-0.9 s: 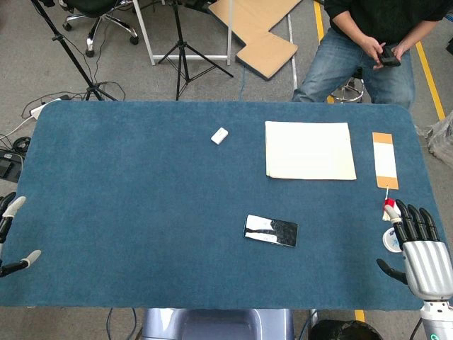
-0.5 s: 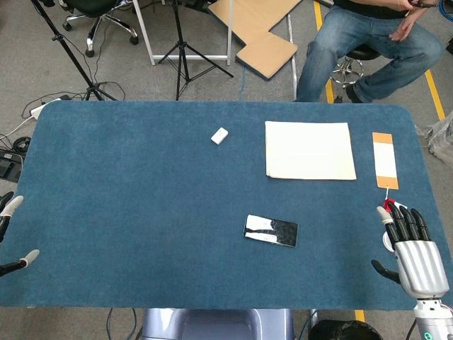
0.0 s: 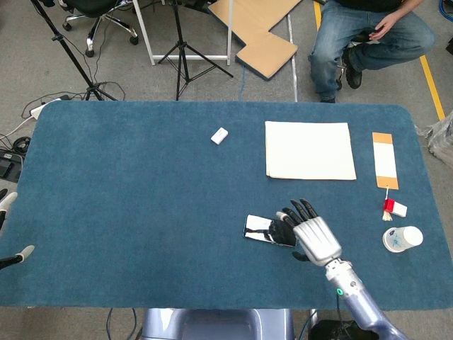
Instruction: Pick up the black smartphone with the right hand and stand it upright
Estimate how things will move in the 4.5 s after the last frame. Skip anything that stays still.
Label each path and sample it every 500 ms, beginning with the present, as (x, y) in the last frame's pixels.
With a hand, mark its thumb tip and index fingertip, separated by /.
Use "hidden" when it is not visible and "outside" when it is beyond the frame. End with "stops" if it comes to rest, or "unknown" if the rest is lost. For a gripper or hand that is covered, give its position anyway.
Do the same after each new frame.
black smartphone: (270, 231) (270, 231) (270, 231) (270, 231) (271, 231) (266, 228) (251, 219) (242, 217) (239, 226) (239, 231)
left robot hand: (33, 246)/(16, 193) (35, 244)/(18, 191) (36, 245)/(21, 192) (37, 246)/(22, 192) (37, 246)/(23, 192) (38, 246)/(23, 192) (38, 247)/(24, 193) stops
right robot hand: (293, 253)/(277, 213) (260, 234)/(250, 210) (256, 234)/(246, 213) (255, 236)/(245, 215) (257, 237)/(245, 216) (254, 234)/(241, 210) (244, 226)/(235, 196) (239, 224)/(237, 187) (240, 224)/(243, 194) (241, 229)/(243, 198)

